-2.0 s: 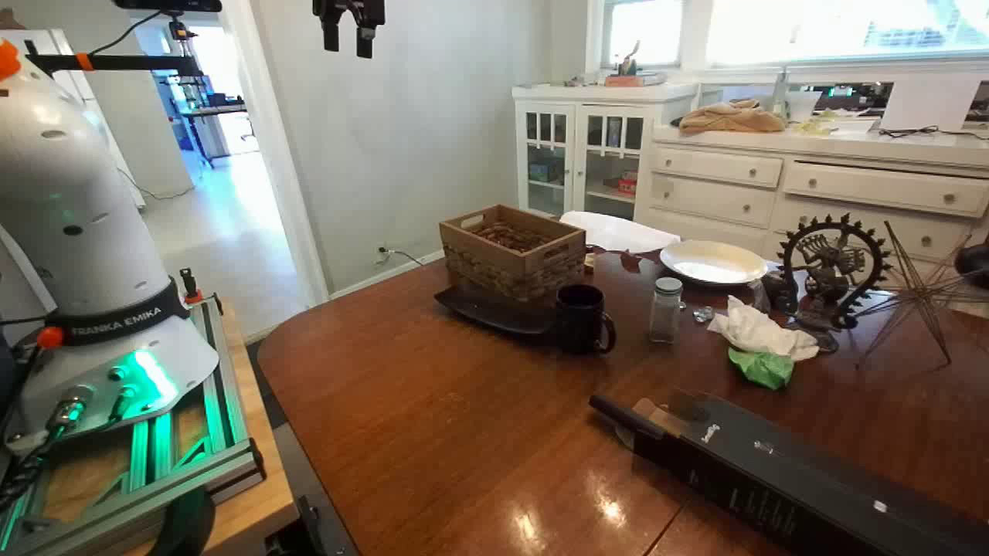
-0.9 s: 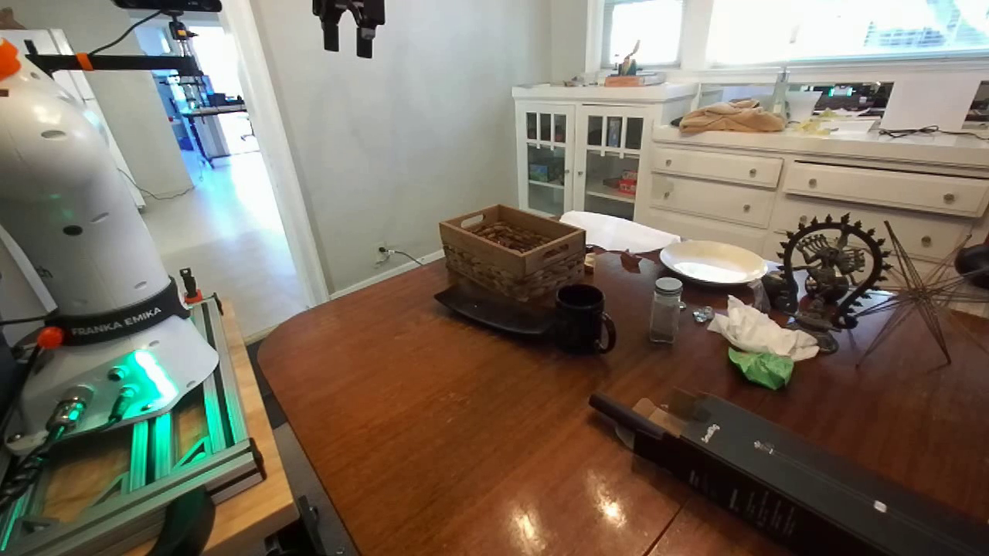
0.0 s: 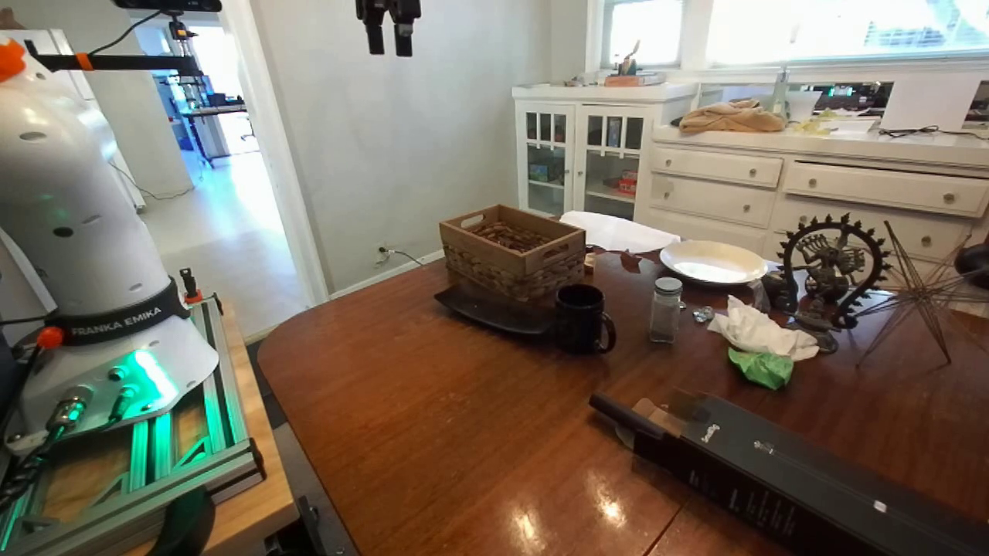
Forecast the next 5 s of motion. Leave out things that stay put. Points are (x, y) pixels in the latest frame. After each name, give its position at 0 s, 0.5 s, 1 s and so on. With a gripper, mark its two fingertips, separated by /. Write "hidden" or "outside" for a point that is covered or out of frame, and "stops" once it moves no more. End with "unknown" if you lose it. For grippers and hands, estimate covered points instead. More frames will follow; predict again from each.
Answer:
gripper: (407, 56)/(381, 55) (458, 63)/(432, 68) (468, 66)/(446, 70) (480, 82)/(473, 83) (483, 118)/(502, 112) (483, 142)/(520, 131) (514, 162)/(550, 146) (537, 168)/(581, 146) (598, 189)/(641, 157) (570, 237)/(607, 206) (572, 277)/(603, 245)

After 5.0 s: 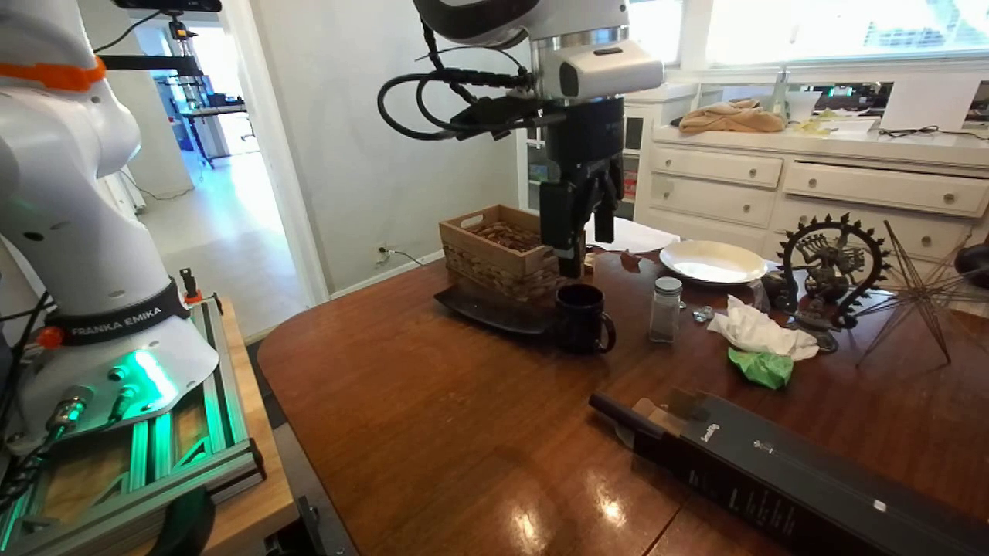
gripper: (572, 277)/(603, 245) (581, 281)/(611, 249) (595, 331)/(627, 296) (580, 365)/(606, 328) (599, 392)/(625, 351) (600, 405)/(630, 362) (601, 408)/(636, 366) (606, 425)/(637, 382) (609, 432)/(637, 388) stops

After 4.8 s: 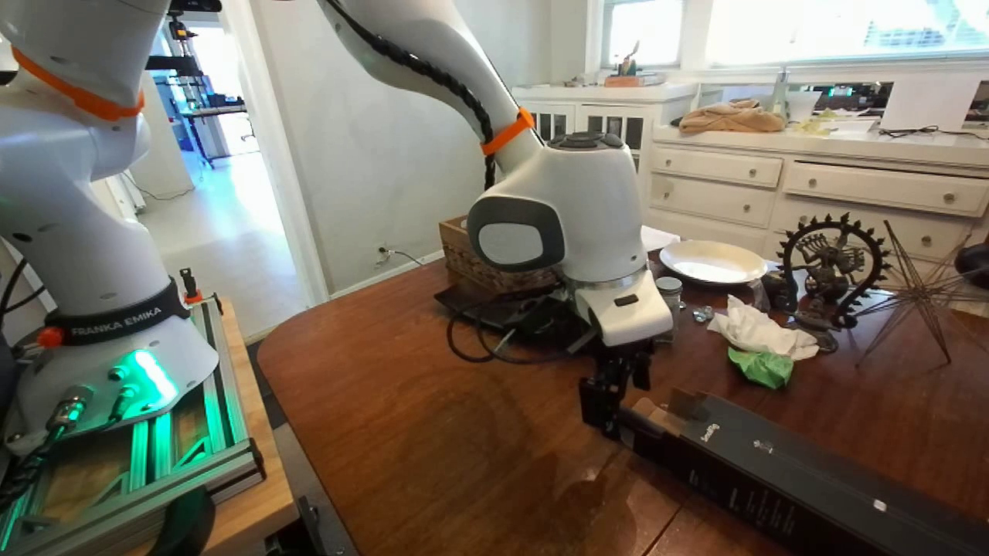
long black cardboard box: (819, 488) (819, 488) (819, 488) (820, 486) (822, 486) (825, 490) (827, 492) (818, 485) (812, 481) (807, 467) (802, 452)
black rod: (652, 431) (652, 431) (652, 431) (649, 432) (649, 434) (652, 439) (652, 442) (639, 432) (630, 423) (620, 408) (609, 392)
gripper: (613, 436)/(640, 390) (613, 440)/(639, 393) (614, 440)/(636, 400) (623, 431)/(631, 416) (624, 432)/(632, 417) (627, 437)/(636, 422) (626, 442)/(634, 427) (616, 431)/(626, 417) (607, 423)/(617, 410) (607, 423)/(617, 410) (594, 402)/(603, 390)

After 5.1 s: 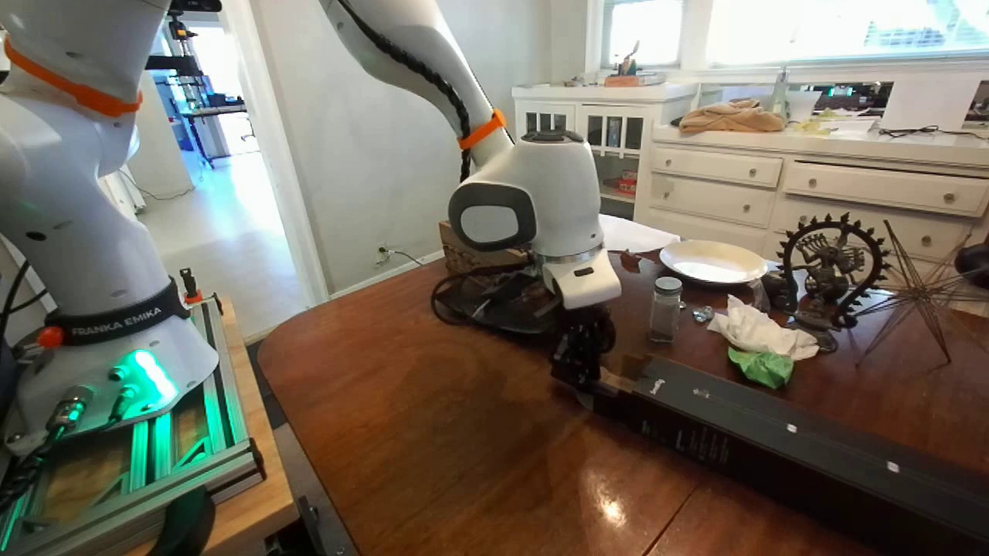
long black cardboard box: (800, 448) (799, 445) (807, 466) (811, 479) (808, 477) (808, 477) (808, 477) (808, 477) (808, 477) (810, 471) (809, 468)
black rod: (606, 388) (601, 382) (616, 399) (622, 411) (609, 422) (607, 423) (607, 423) (607, 423) (607, 423) (602, 416) (595, 401)
gripper: (583, 390)/(592, 378) (577, 375)/(585, 364) (598, 398)/(607, 385) (598, 401)/(607, 389) (554, 375)/(563, 366) (563, 362)/(572, 352) (580, 379)/(596, 351) (584, 416)/(600, 375) (582, 435)/(591, 408) (576, 426)/(581, 413) (561, 401)/(567, 389)

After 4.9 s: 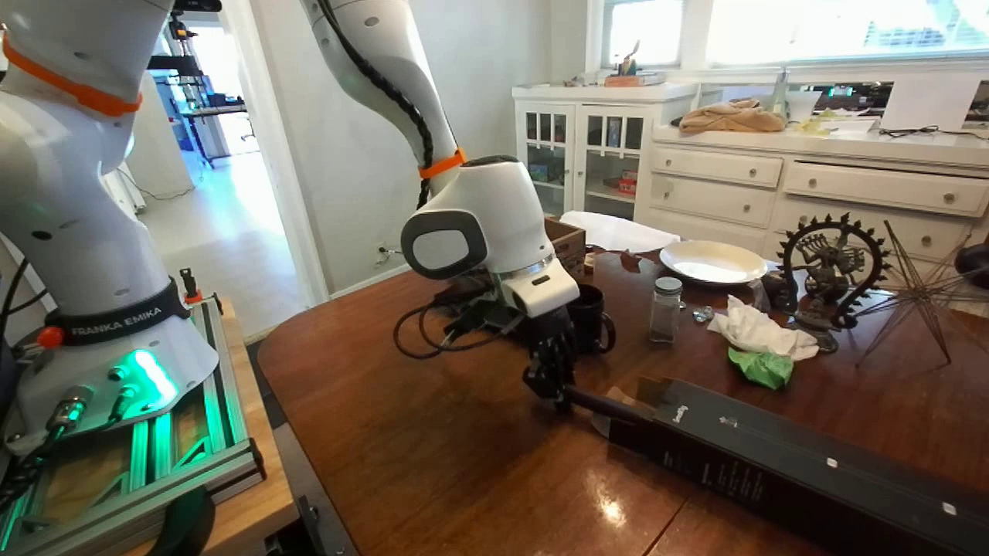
black rod: (596, 405) (589, 392) (582, 383) (574, 381) (561, 381) (558, 383) (555, 389) stops
gripper: (565, 409)/(570, 397) (547, 384)/(553, 373) (522, 374)/(529, 365) (504, 369)/(512, 360) (482, 367)/(490, 360) (478, 367)/(486, 361) (475, 369)/(490, 356) (497, 368)/(518, 345) (524, 388)/(539, 357) (531, 405)/(540, 377) (533, 399)/(537, 386)

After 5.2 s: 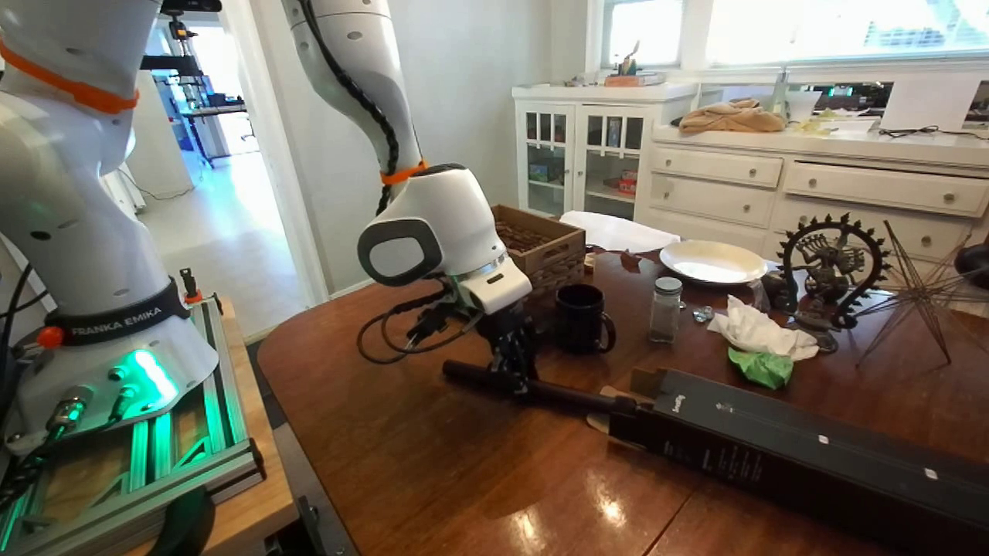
long black cardboard box: (810, 454) (801, 451) (793, 448) (793, 448) (793, 448) (793, 448) (793, 448) (793, 447) (793, 441) stops
black rod: (549, 394) (534, 383) (522, 380) (524, 381) (524, 381) (524, 381) (524, 381) (523, 383) (520, 386) (512, 377) (503, 367)
gripper: (530, 399)/(535, 386) (510, 389)/(516, 377) (490, 375)/(498, 366) (494, 358)/(502, 349) (516, 358)/(532, 335) (526, 377)/(537, 346) (532, 402)/(540, 368) (535, 412)/(542, 382) (543, 400)/(546, 388) (534, 388)/(538, 376) (506, 378)/(513, 368)

